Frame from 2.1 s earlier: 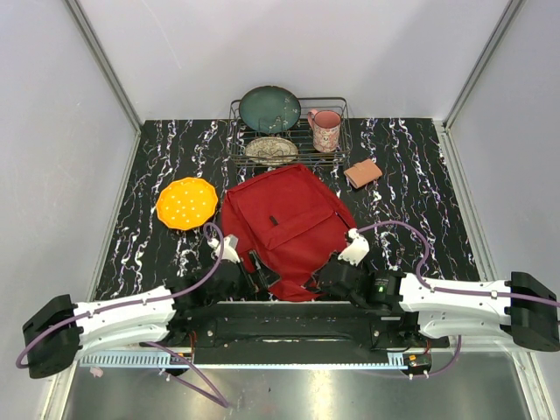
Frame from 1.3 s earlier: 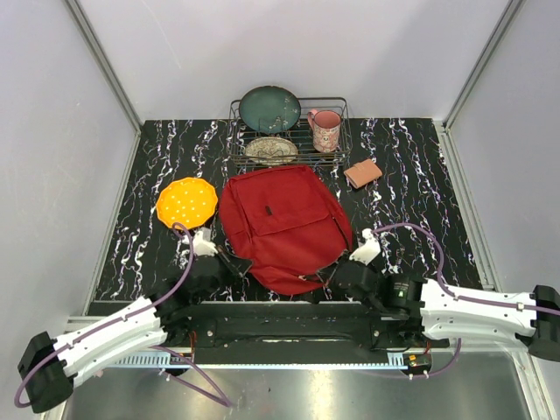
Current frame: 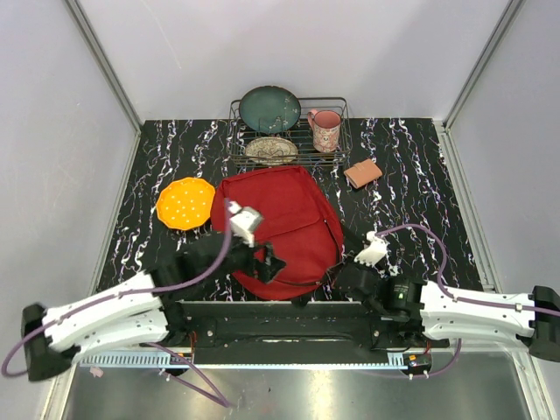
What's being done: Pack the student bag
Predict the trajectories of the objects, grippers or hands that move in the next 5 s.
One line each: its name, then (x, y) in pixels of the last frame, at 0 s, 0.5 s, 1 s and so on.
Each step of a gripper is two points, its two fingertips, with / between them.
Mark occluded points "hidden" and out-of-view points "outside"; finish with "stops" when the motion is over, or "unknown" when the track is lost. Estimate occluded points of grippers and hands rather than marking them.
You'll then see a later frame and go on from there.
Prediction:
red backpack: (277, 230) (277, 230) (277, 231) (275, 232) (275, 236) (277, 238) (276, 239) (276, 240) (275, 241) (273, 242) (272, 244)
left gripper: (284, 264)/(265, 283) (306, 274)/(299, 286) (307, 279)/(303, 286) (296, 282)/(293, 286) (286, 289)/(283, 293) (291, 298)/(288, 304) (301, 297)/(297, 303) (310, 289)/(306, 293) (308, 283)/(305, 288) (300, 285)/(293, 296) (295, 287)/(282, 305)
right gripper: (329, 273)/(332, 281) (333, 272)/(336, 279) (337, 269)/(340, 277) (343, 263)/(347, 269) (346, 247)/(349, 252) (343, 232)/(345, 236) (343, 228)/(345, 232) (345, 229)/(348, 234) (342, 231)/(345, 236) (333, 226)/(337, 233) (334, 214)/(340, 224)

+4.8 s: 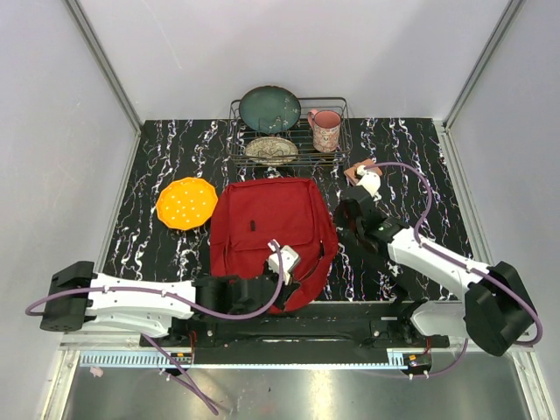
left gripper: (296, 288)/(284, 304) (292, 286)/(278, 305) (293, 286)/(279, 306) (294, 287)/(280, 306) (301, 292)/(292, 306) (308, 295)/(301, 305) (312, 297)/(307, 303) (311, 296)/(306, 303) (309, 296)/(305, 303) (307, 296)/(302, 303) (304, 298)/(300, 305)
right gripper: (333, 216)/(339, 226) (335, 211)/(344, 220) (337, 208)/(348, 219) (340, 204)/(353, 218) (334, 216)/(349, 229) (328, 243)/(341, 253) (324, 261)/(336, 269) (326, 262)/(338, 269) (328, 262)/(338, 268) (329, 255)/(336, 261) (327, 250)/(333, 256)

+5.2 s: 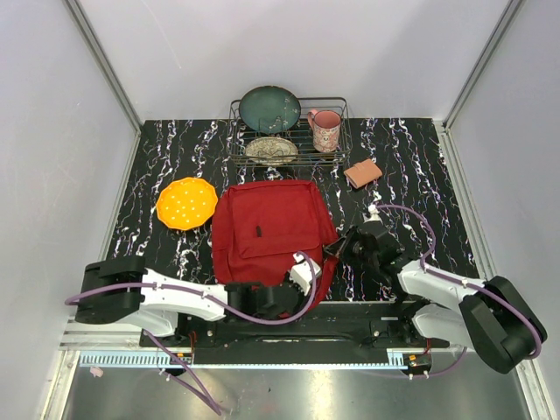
left gripper: (304, 299)/(299, 306) (314, 299)/(309, 307) (334, 287)/(329, 296) (332, 280)/(327, 288) (322, 290)/(317, 297) (319, 306)/(314, 313) (314, 292)/(306, 303) (308, 273)/(296, 291) (305, 259)/(292, 281) (259, 216)/(258, 234) (236, 200)/(240, 217)
right gripper: (326, 249)/(332, 255) (329, 244)/(335, 251) (343, 241)/(348, 249) (345, 243)/(349, 250) (331, 246)/(336, 252) (322, 239)/(328, 244) (323, 229)/(328, 234) (327, 222)/(334, 229) (331, 220)/(343, 231) (311, 201)/(325, 210) (282, 192)/(299, 199)

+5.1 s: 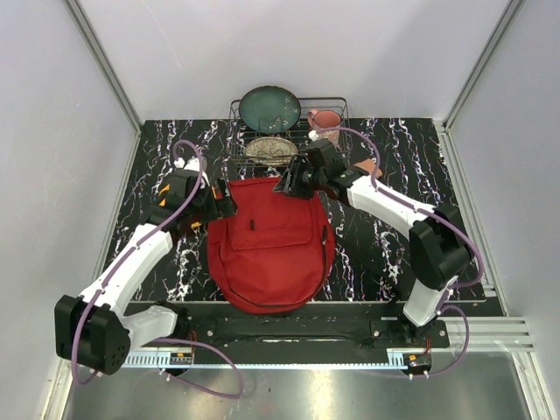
left gripper: (230, 196)/(235, 213) (233, 206)/(235, 220) (236, 218)/(234, 227) (239, 227)/(233, 233) (238, 228)/(234, 233) (238, 228)/(234, 233) (239, 228)/(235, 233) (241, 227)/(236, 233) (246, 225)/(238, 233) (270, 215)/(255, 225) (268, 218)/(254, 226)
right gripper: (275, 190)/(291, 196) (263, 201)/(280, 205) (254, 213)/(271, 215) (248, 223)/(264, 224) (248, 225)/(258, 225) (251, 230)/(259, 230) (260, 233)/(267, 233) (293, 227)/(300, 228) (313, 222)/(319, 226) (307, 225)/(316, 230) (297, 224)/(309, 228)

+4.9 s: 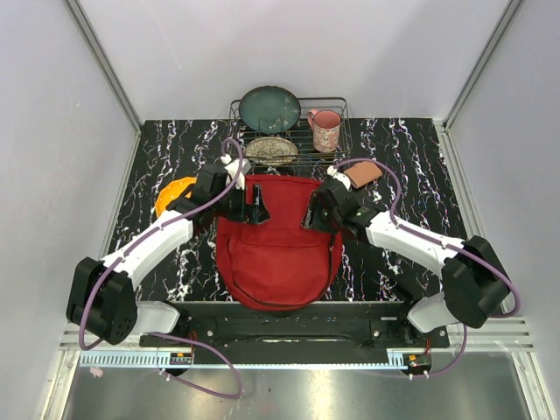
left gripper: (269, 215)/(255, 224) (264, 227)/(250, 234) (262, 230)/(245, 237) (258, 217)/(247, 229) (263, 217)/(251, 230) (264, 218)/(252, 230) (263, 220)/(251, 232) (263, 221)/(251, 232) (263, 221)/(251, 233) (267, 227)/(255, 237) (271, 233)/(259, 241)
right gripper: (303, 226)/(314, 231) (275, 216)/(290, 218) (277, 214)/(290, 215) (278, 216)/(291, 217) (281, 220)/(295, 221) (283, 228)/(299, 227) (289, 222)/(306, 222) (294, 212)/(311, 210) (296, 228)/(311, 222) (296, 240)/(310, 235) (296, 251)/(309, 247)

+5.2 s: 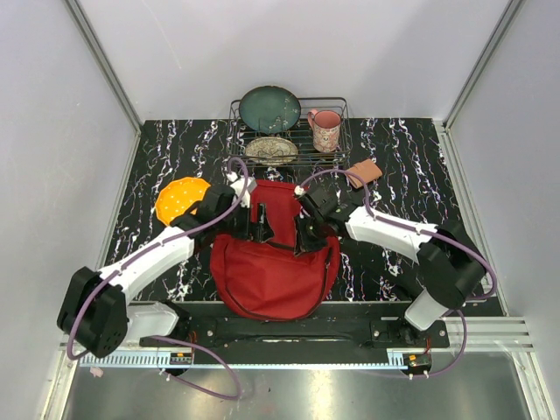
left gripper: (272, 235)/(260, 242) (266, 241)/(258, 248) (264, 237)/(256, 245) (266, 224)/(258, 236) (288, 227)/(279, 238) (311, 231)/(300, 239) (321, 241)/(310, 247) (318, 241)/(311, 246) (314, 240)/(309, 244) (311, 239)/(307, 242) (310, 238)/(305, 241)
right gripper: (296, 255)/(309, 251) (295, 255)/(309, 255) (293, 253)/(308, 256) (299, 247)/(314, 253) (321, 239)/(336, 250) (343, 230)/(359, 247) (351, 231)/(367, 248) (348, 230)/(364, 247) (344, 230)/(360, 246) (336, 230)/(353, 244) (325, 228)/(342, 242)

